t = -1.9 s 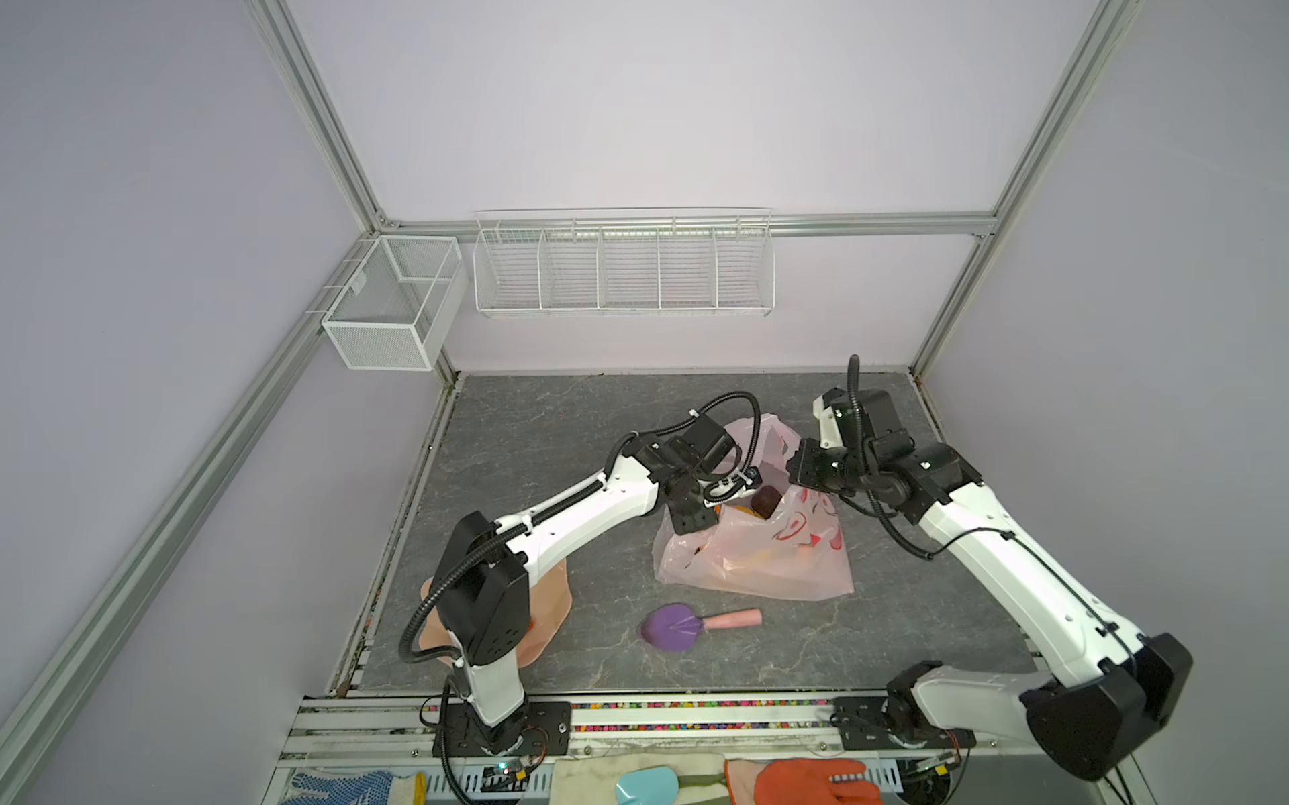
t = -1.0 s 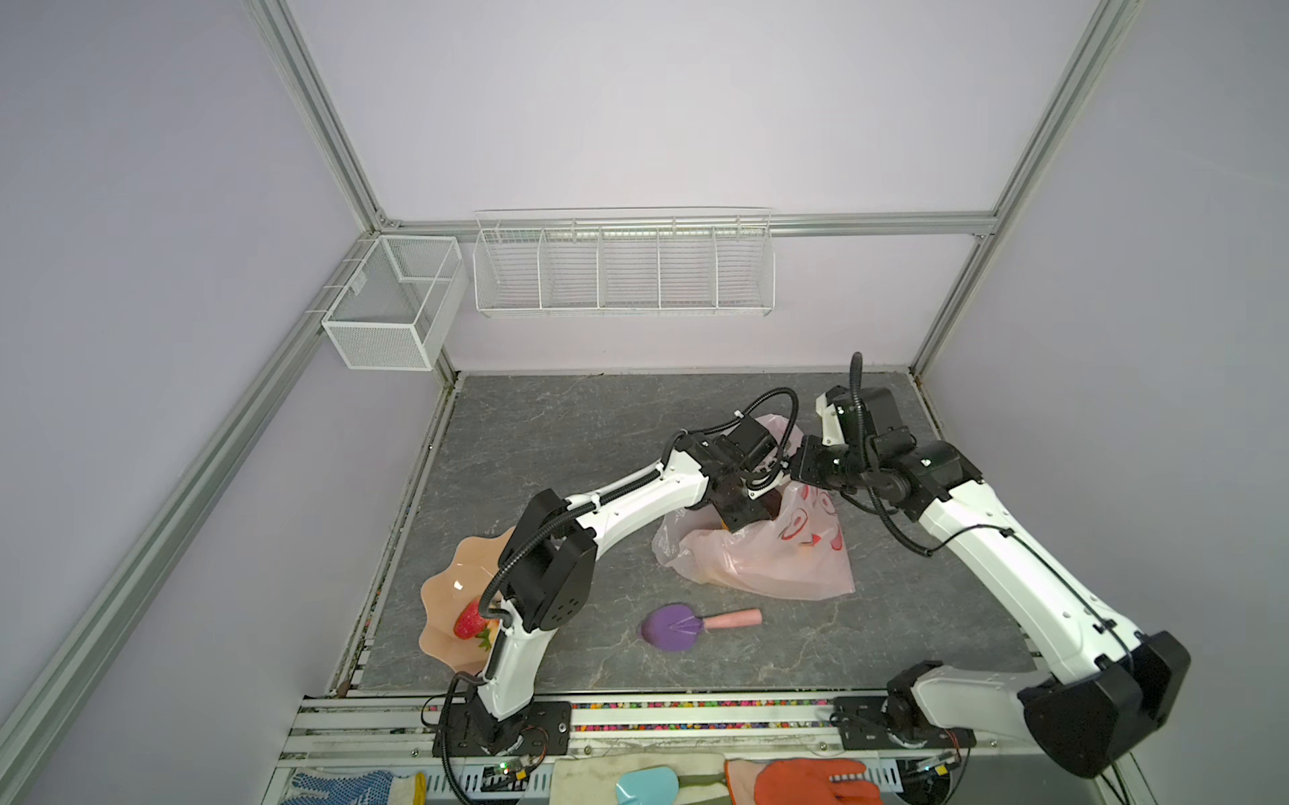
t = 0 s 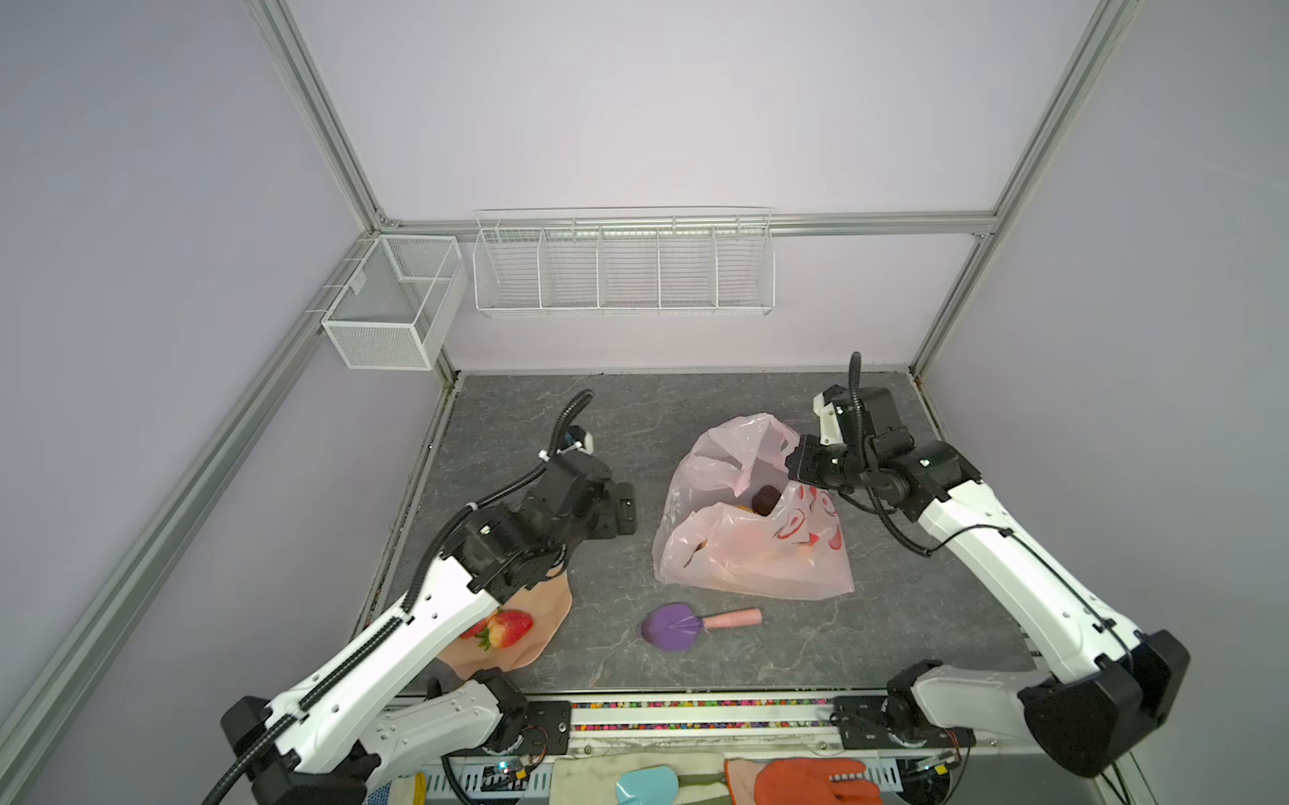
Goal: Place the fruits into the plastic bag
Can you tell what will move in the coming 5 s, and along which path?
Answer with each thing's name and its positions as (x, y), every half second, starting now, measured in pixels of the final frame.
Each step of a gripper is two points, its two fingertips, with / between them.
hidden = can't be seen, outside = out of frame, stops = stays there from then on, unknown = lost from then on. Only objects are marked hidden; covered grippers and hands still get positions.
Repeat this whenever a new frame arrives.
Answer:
red strawberry: (506, 628) hidden hidden hidden hidden (503, 620) (505, 619) (510, 610) (523, 594) stops
left gripper: (630, 531)/(630, 495) (552, 606)/(570, 573) (507, 648)/(536, 616) (503, 651)/(533, 619) (497, 647)/(527, 618) (499, 632)/(529, 603) (495, 637)/(526, 604) (494, 637)/(525, 601) (502, 620)/(530, 585) (511, 612)/(537, 576) (516, 613)/(546, 577)

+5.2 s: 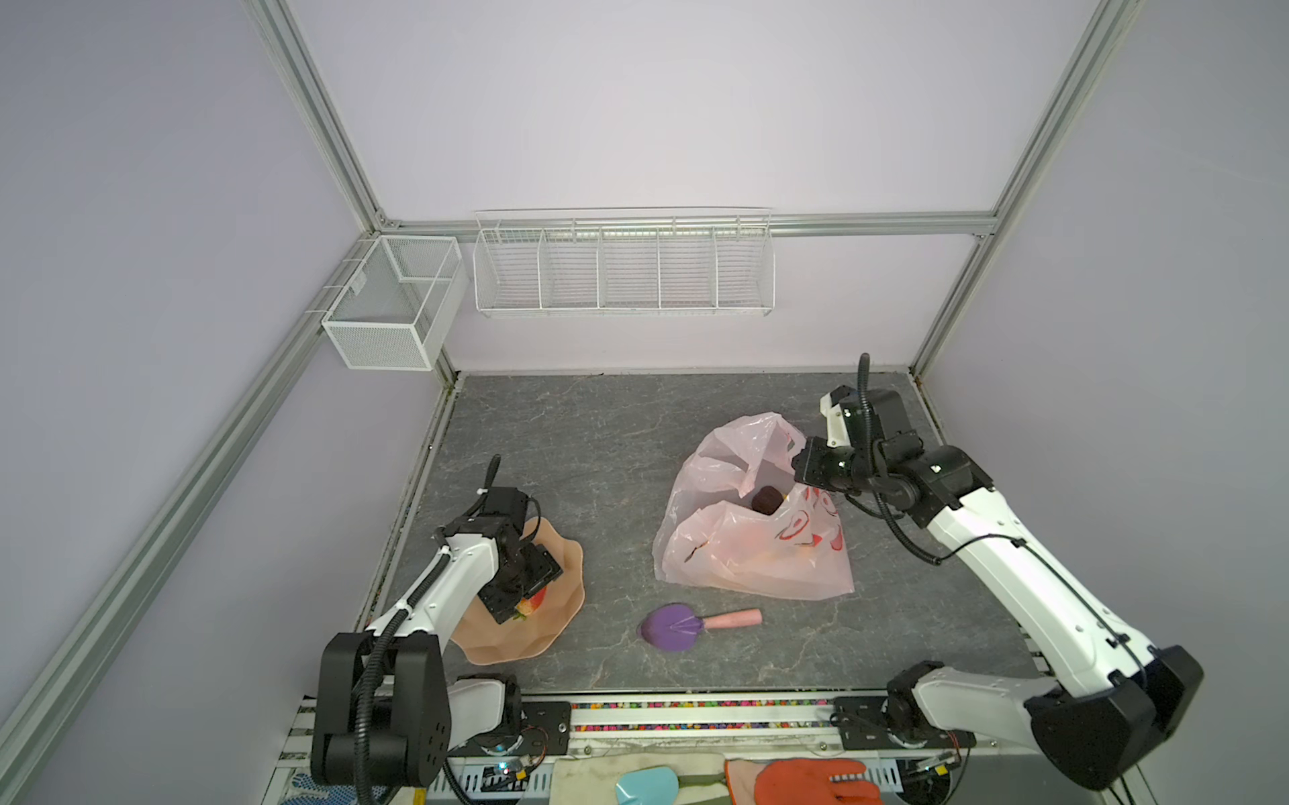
red strawberry: (530, 596) (535, 589) (538, 559) hidden hidden hidden hidden hidden (763, 481) stops
left gripper: (518, 614)/(550, 578) (523, 605)/(553, 575) (549, 563)/(571, 540) (644, 533)/(656, 511) (690, 534)/(705, 513) (711, 526)/(729, 507) (741, 520)/(757, 502) (751, 525)/(779, 503) (741, 521)/(761, 493) (695, 557)/(711, 521) (579, 554)/(579, 516)

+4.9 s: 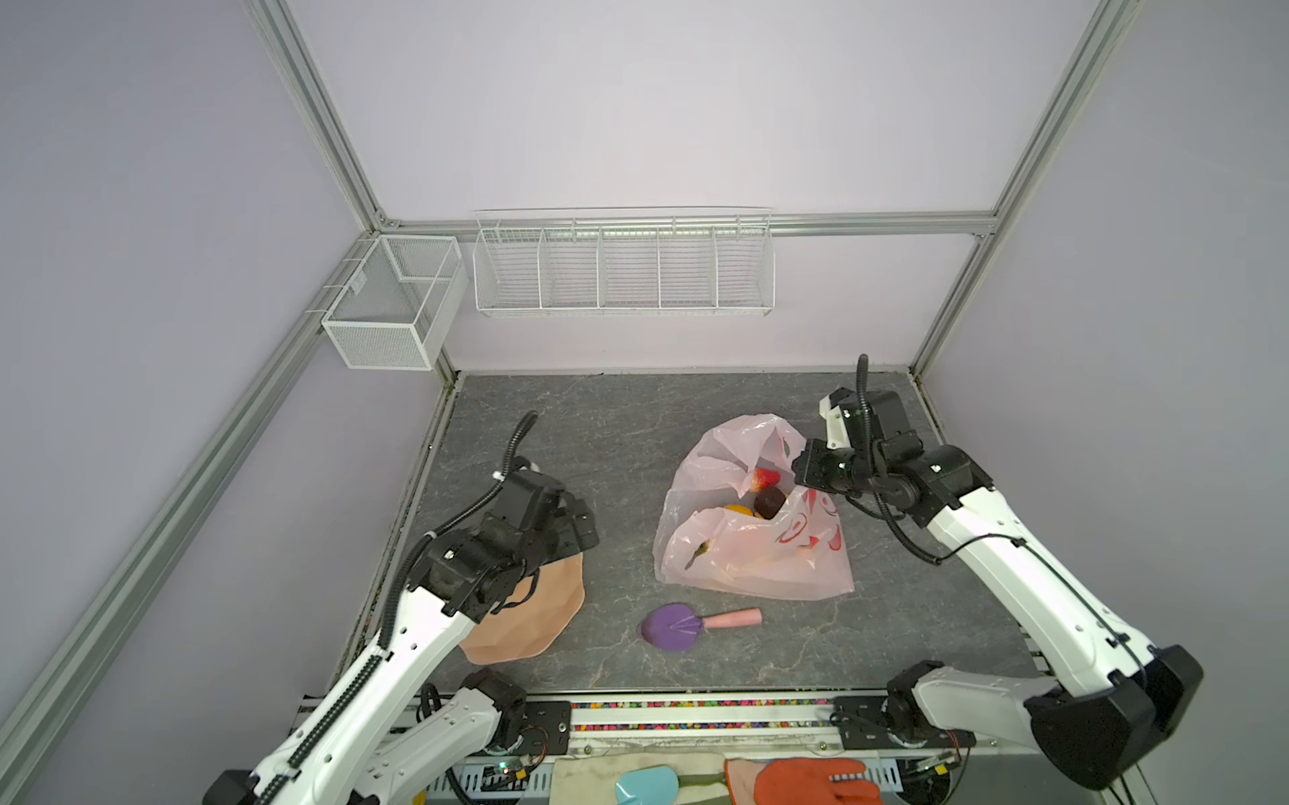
red-orange fruit with green leaves: hidden hidden (512, 576) (517, 578) (538, 561) (598, 505) hidden hidden (733, 517) hidden hidden
left gripper: (590, 549)/(586, 511) (510, 586)/(536, 547) (498, 611)/(519, 552) (504, 604)/(517, 556) (528, 577)/(538, 543) (597, 513)/(605, 487) (664, 503)/(680, 483) (716, 517)/(736, 497) (750, 524)/(776, 502) (741, 503)/(761, 477) (709, 517)/(727, 485)

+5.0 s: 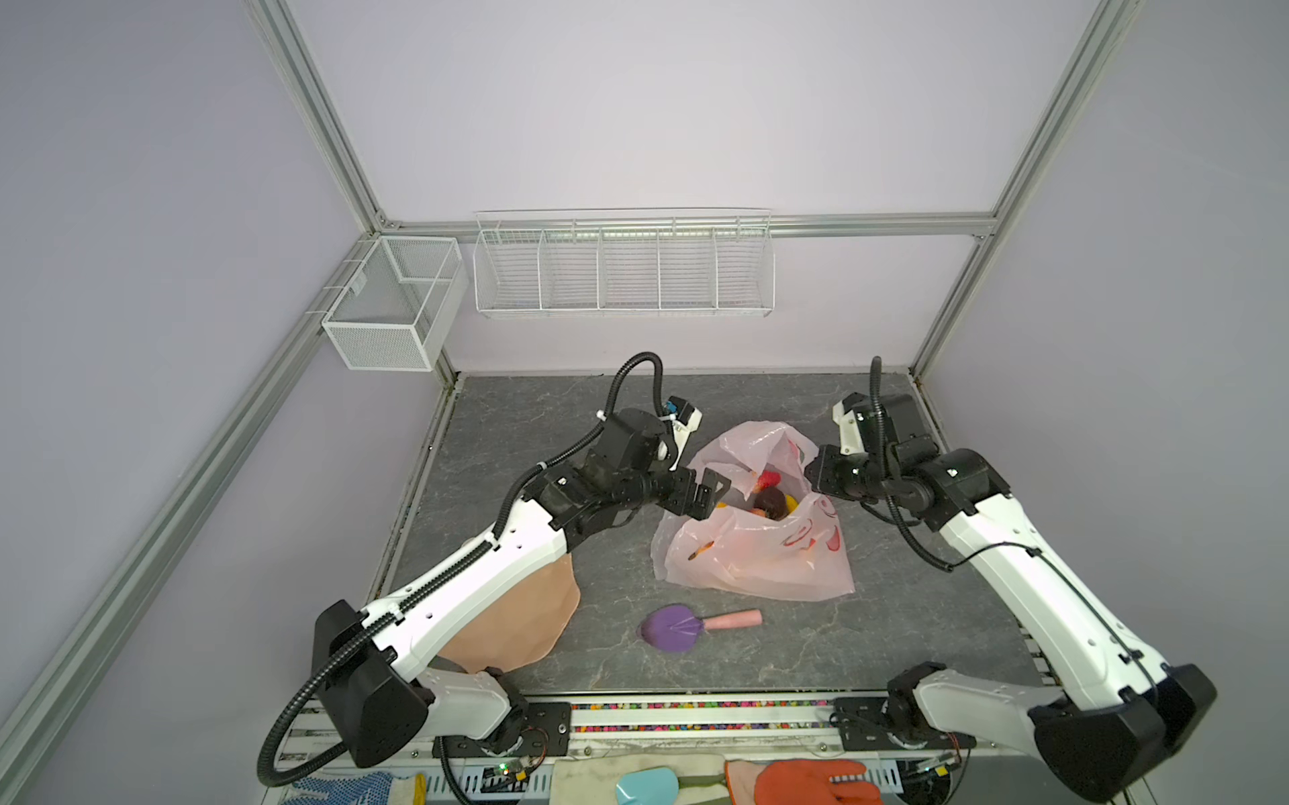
pink plastic bag: (753, 519) (753, 521) (755, 521) (755, 521) (757, 521) (755, 523) (754, 523) (753, 523) (755, 519) (743, 479) (661, 465)
left gripper: (709, 517)/(727, 485) (711, 553)/(727, 523) (718, 543)/(731, 527) (716, 550)/(728, 536) (699, 557)/(711, 541) (688, 557)/(702, 534) (694, 557)/(706, 535) (710, 548)/(722, 532) (701, 529)/(713, 515) (655, 443)/(663, 429) (614, 378)/(622, 364)
right gripper: (806, 479)/(806, 469) (816, 487)/(816, 477) (821, 475)/(812, 452) (752, 483)/(742, 468) (724, 499)/(715, 485) (714, 494)/(708, 480) (718, 490)/(714, 479) (720, 487)/(716, 477) (729, 463)/(727, 453) (749, 396)/(745, 386) (806, 402)/(792, 372)

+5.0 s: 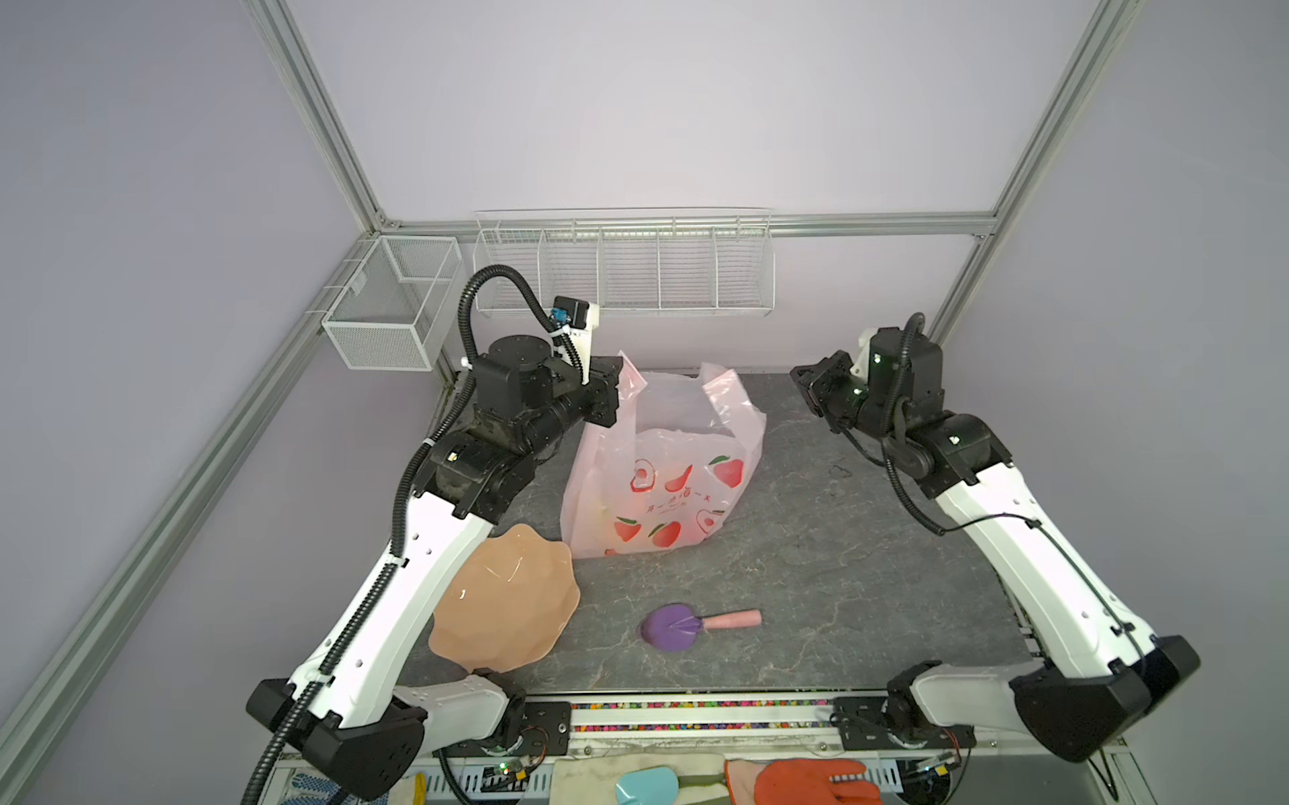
pink plastic bag: (661, 465) (639, 468) (630, 471) (629, 469) (627, 463) (623, 458) stops
peach scalloped plate: (506, 598) (506, 598) (506, 598) (506, 598) (504, 598) (511, 604) (560, 592) (598, 582) stops
left gripper: (614, 378)/(622, 364) (602, 422)/(612, 390) (552, 478)/(538, 441) (531, 518)/(514, 482) (518, 523)/(500, 487) (513, 524)/(497, 484) (522, 523)/(508, 481) (531, 527)/(516, 484) (527, 538)/(508, 500) (530, 540)/(511, 503) (546, 536)/(533, 499)
right gripper: (806, 402)/(792, 372) (804, 416)/(790, 387) (777, 460)/(755, 430) (626, 569)/(628, 540) (573, 604)/(578, 578) (578, 597)/(576, 573) (625, 586)/(622, 563) (662, 585)/(660, 559) (764, 556)/(762, 524) (834, 535)/(835, 503) (831, 509)/(835, 473)

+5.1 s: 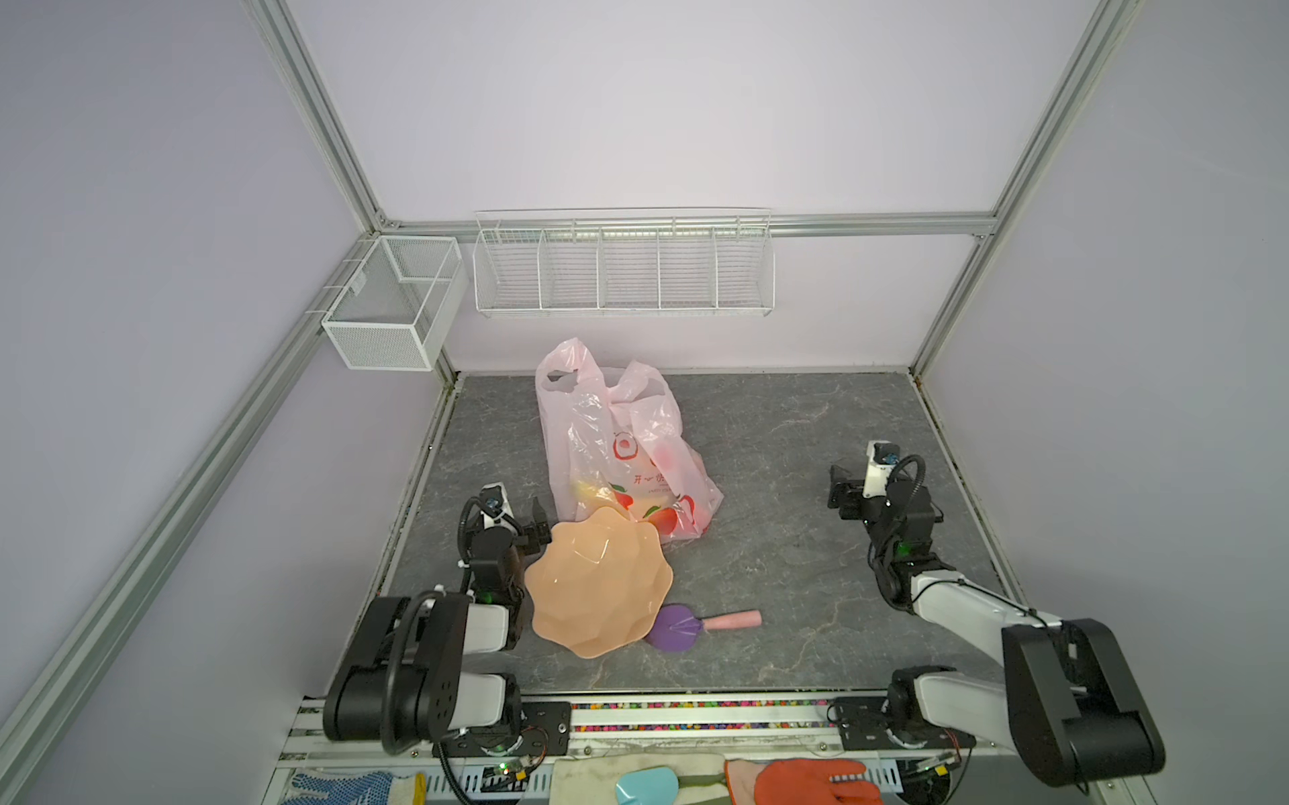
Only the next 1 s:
left gripper: (548, 535)/(536, 499) (552, 509)/(544, 491) (552, 503)/(544, 487)

